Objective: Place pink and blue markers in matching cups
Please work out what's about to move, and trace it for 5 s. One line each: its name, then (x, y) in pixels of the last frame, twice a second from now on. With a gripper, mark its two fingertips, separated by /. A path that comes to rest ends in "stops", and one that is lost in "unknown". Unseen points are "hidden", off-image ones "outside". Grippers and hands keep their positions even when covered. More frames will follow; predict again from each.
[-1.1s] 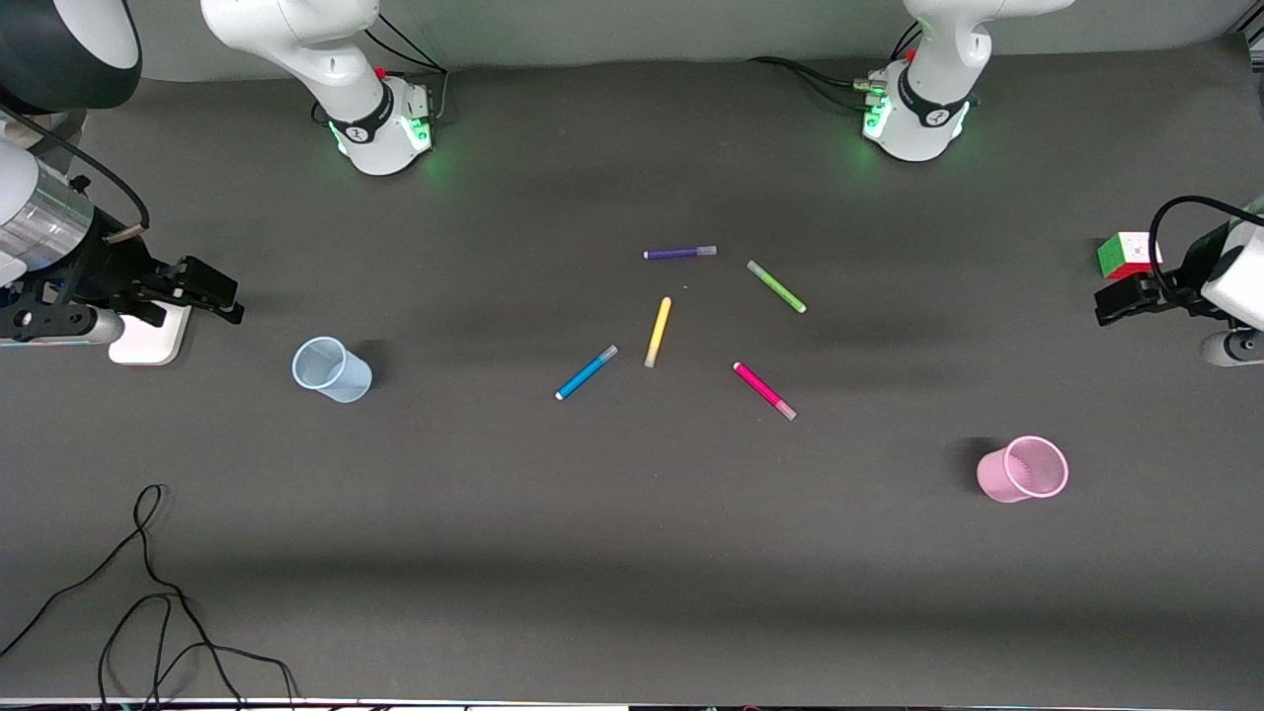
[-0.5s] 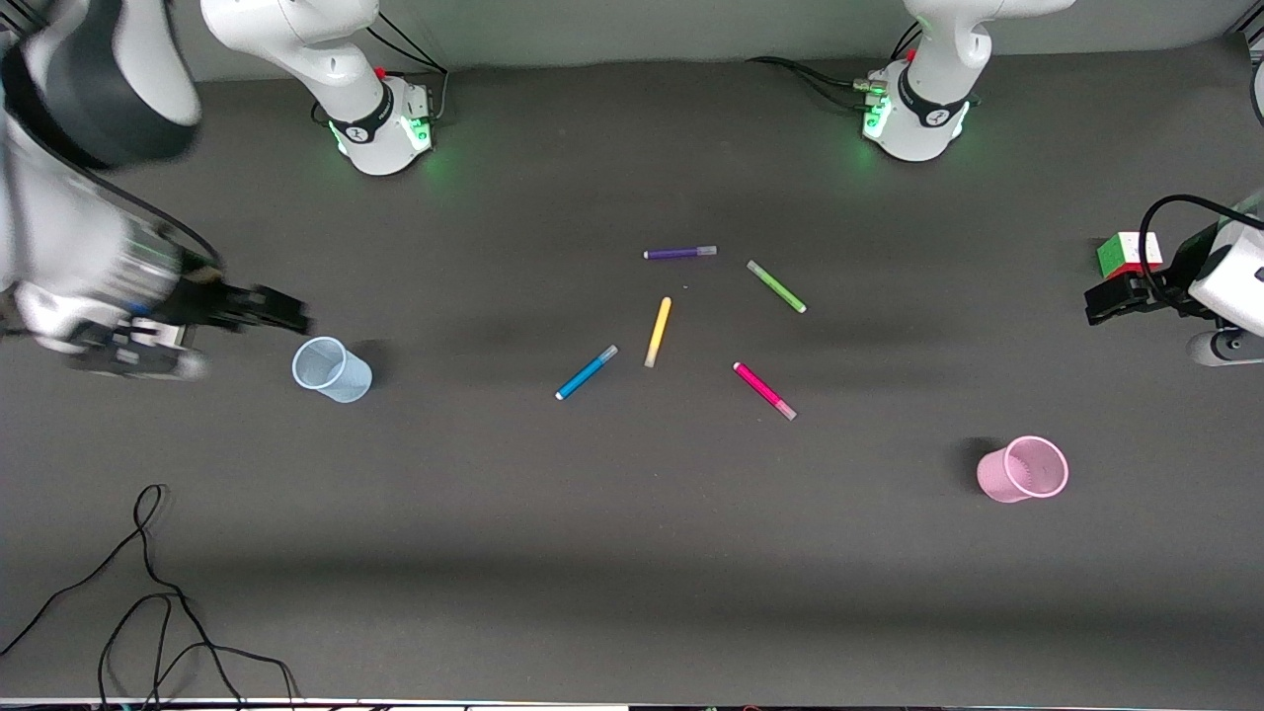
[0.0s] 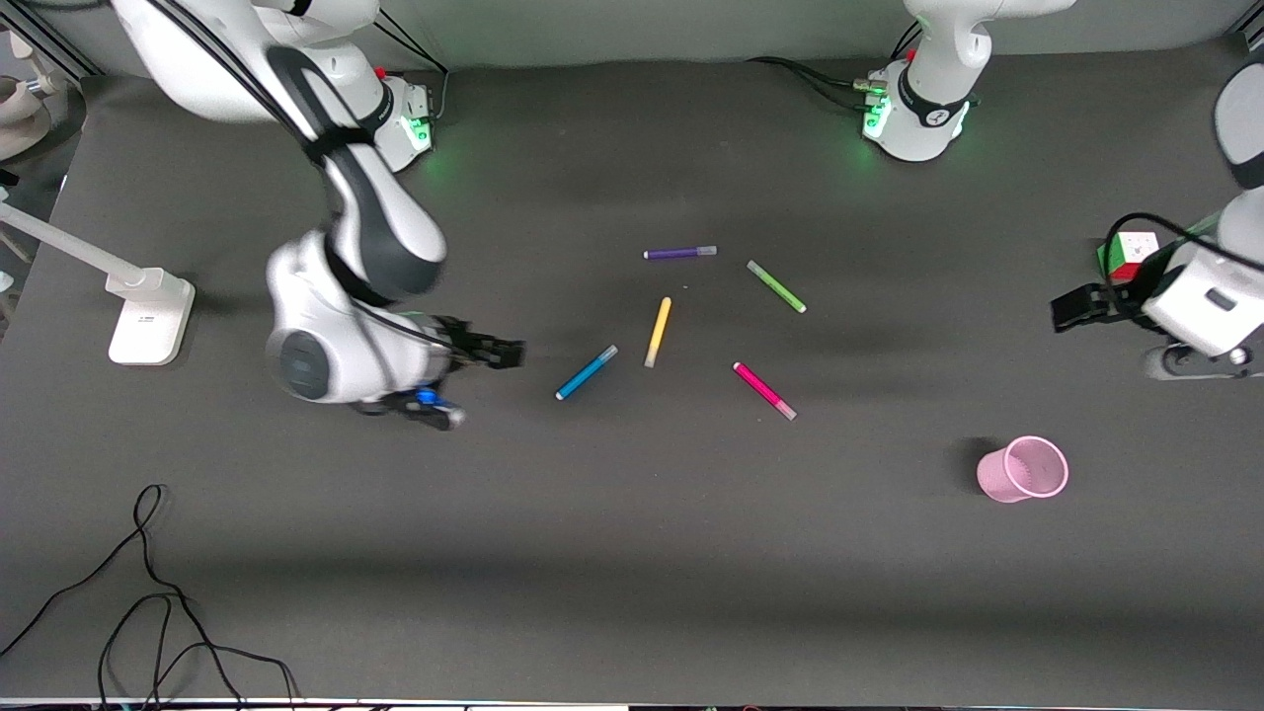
blue marker: (587, 373) (587, 373) (587, 373) (587, 373) (560, 374) (444, 377) (304, 376) (315, 371) stops
pink marker: (764, 389) (764, 389) (764, 389) (764, 389) hidden (764, 389) (768, 392) (784, 403) (850, 419) (995, 439) (1032, 440)
robot's left gripper: (1060, 326)/(1138, 321) (971, 372)/(1039, 362) (840, 381)/(901, 365) (736, 383)/(787, 364) (735, 374)/(778, 354) (736, 374)/(770, 356) (733, 370)/(757, 358) (742, 369)/(750, 365) (817, 379)/(827, 373) (976, 390)/(986, 384) (1011, 398)/(1019, 392)
robot's right gripper: (465, 328)/(515, 346) (537, 355)/(573, 384) (548, 372)/(576, 400) (556, 380)/(574, 399) (556, 392)/(562, 398) (398, 403)/(407, 408) (260, 402)/(271, 403) (277, 392)/(288, 391) (290, 381)/(308, 381) (244, 363)/(302, 361) (170, 325)/(240, 320)

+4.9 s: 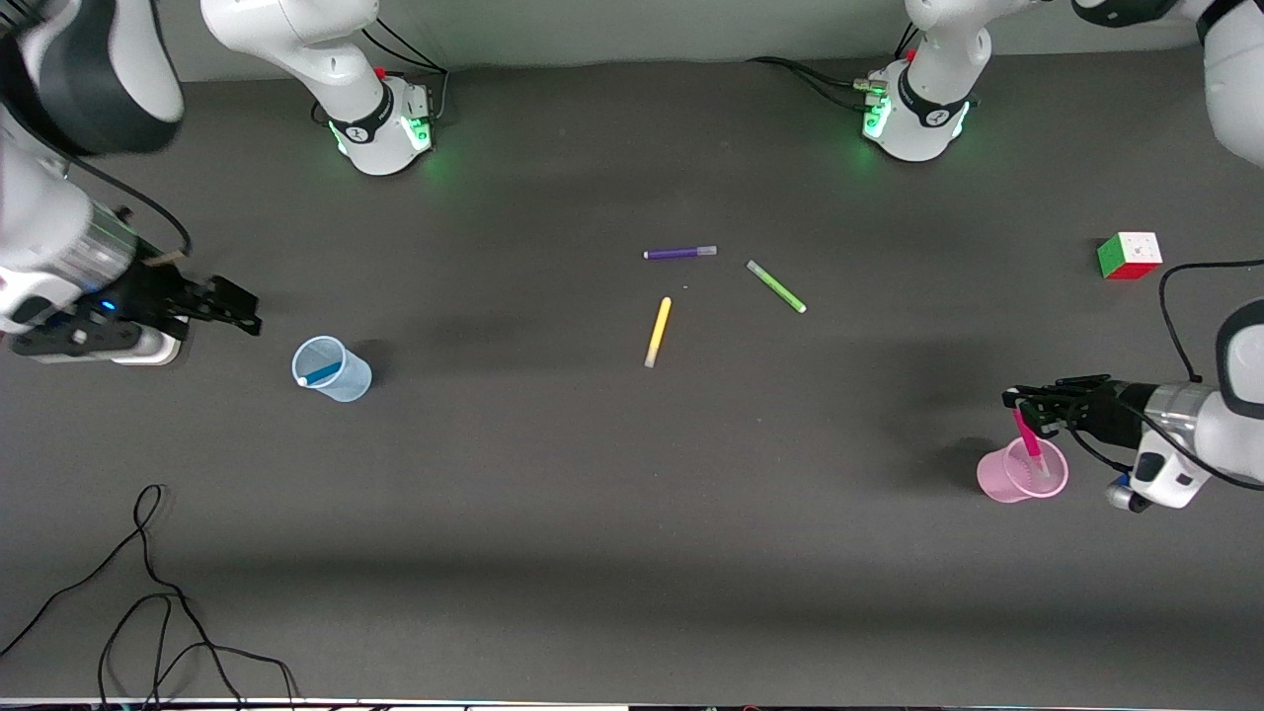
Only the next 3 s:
pink marker: (1029, 440) (1039, 438) (1027, 439) (1021, 449) (1021, 466) stops
robot's left gripper: (1006, 398)/(1015, 393) (1019, 400)/(1025, 393) (1013, 404)/(1018, 398) (1013, 410)/(1022, 399) (1040, 426)/(1070, 401) (1060, 403)/(1121, 389) (1086, 316)/(1161, 303)
robot's right gripper: (188, 333)/(256, 329) (159, 315)/(232, 309) stops

